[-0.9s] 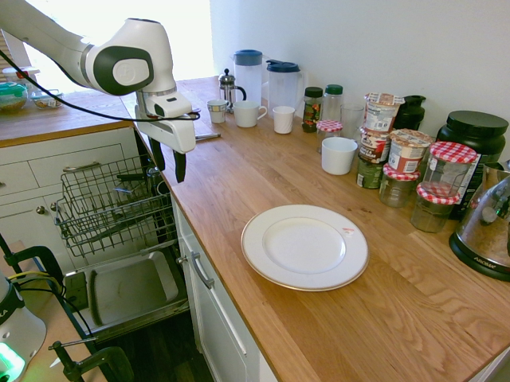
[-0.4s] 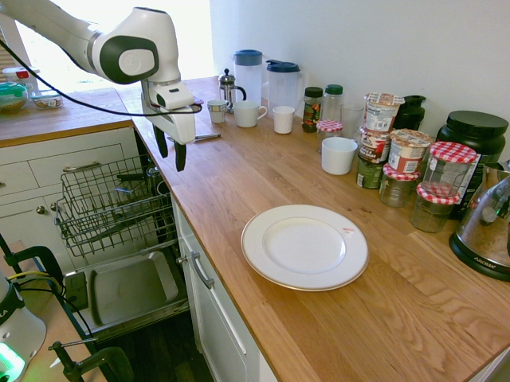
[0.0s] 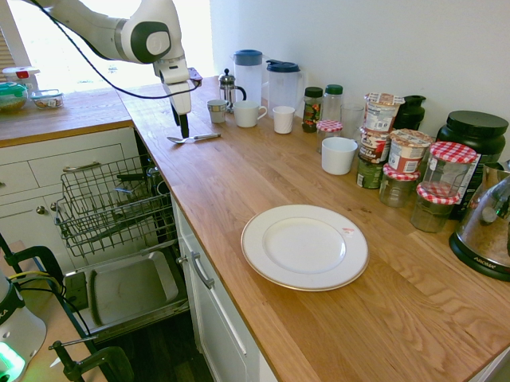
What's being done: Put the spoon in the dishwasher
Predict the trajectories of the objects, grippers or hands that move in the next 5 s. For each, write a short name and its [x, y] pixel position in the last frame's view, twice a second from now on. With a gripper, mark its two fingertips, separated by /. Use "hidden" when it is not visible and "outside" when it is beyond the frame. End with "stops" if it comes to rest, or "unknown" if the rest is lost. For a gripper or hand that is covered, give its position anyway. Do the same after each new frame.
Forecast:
metal spoon: [194, 138] [194, 138] [194, 138] [194, 138] [194, 138] [194, 138] [194, 129] [176, 123] [141, 139] [113, 157] [100, 190]
gripper: [188, 136]/[182, 125] [193, 134]/[190, 125] [192, 140]/[189, 131] [192, 143]/[190, 134] [193, 143]/[191, 135] [195, 143]/[194, 138] [199, 138]/[199, 137] [179, 120]/[179, 120] [141, 139]/[141, 139] [116, 154]/[116, 153] [98, 189]/[98, 188]

